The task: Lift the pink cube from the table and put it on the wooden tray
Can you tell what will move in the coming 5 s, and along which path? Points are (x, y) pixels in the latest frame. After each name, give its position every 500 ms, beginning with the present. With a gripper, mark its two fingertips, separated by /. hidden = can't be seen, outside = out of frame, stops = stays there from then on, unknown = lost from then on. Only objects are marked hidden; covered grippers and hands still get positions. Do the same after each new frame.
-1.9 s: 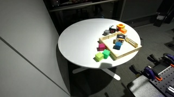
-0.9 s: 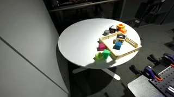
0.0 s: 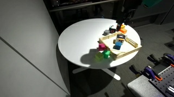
black robot gripper: (117, 31)/(126, 25) (115, 32)/(123, 27) (115, 32)/(123, 27) (112, 34)/(119, 30) (108, 37)/(114, 33) (105, 40)/(110, 35) (103, 42)/(106, 38) (101, 44)/(104, 39) (100, 45)/(102, 40) (100, 46)/(102, 41) (100, 47)/(102, 41)

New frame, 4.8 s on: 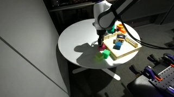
pink cube: (102, 47) (102, 47) (102, 47) (102, 47) (102, 47) (102, 47) (102, 47) (102, 46) (102, 44) (106, 44) (111, 46)
black robot gripper: (100, 47)/(102, 41) (100, 47)/(102, 42) (100, 48)/(102, 42) (99, 48)/(102, 43) (99, 48)/(101, 43) (99, 48)/(101, 43) (98, 49)/(100, 44) (98, 48)/(100, 44) (98, 45)/(100, 41) (102, 46)/(104, 42) (107, 47)/(109, 43)

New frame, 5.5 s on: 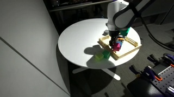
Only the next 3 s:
pink cube: (116, 47) (120, 50) stops
black robot gripper: (112, 49)/(114, 45) (114, 49)/(118, 44) (113, 47)/(120, 42) (116, 44)/(126, 38) (119, 41)/(132, 35) (121, 39)/(133, 33) (123, 37)/(134, 31)

